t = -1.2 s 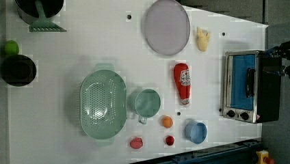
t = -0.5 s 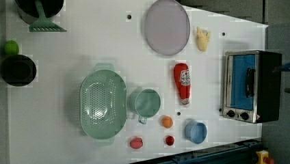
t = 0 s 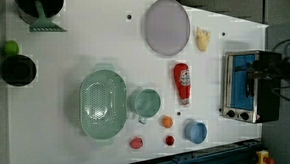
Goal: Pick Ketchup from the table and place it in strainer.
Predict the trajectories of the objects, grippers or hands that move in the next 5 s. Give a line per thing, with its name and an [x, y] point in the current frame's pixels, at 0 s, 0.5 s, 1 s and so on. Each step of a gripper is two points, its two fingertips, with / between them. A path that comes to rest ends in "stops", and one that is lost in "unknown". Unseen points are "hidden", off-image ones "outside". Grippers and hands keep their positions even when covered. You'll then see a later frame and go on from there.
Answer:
red ketchup bottle: [183, 83] [183, 83] [183, 83] [183, 83] [181, 83] [197, 84] [216, 85] [198, 87] [143, 103] [107, 112] [99, 111]
black robot gripper: [235, 69]/[249, 73] [206, 77]/[220, 76] [192, 81]/[205, 81] [181, 86]/[193, 85] [177, 85]/[187, 85] [192, 85]/[202, 86] [211, 86]/[221, 86] [191, 88]/[203, 90] [136, 105]/[147, 106] [100, 109]/[112, 109] [107, 99]/[121, 100]

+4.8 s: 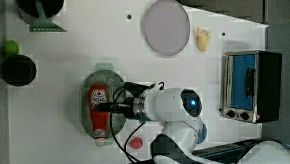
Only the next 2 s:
black robot gripper: [94, 107]/[107, 107] [126, 86]/[142, 90] [179, 81]/[192, 91] [235, 77]/[245, 95] [272, 75]/[280, 97]

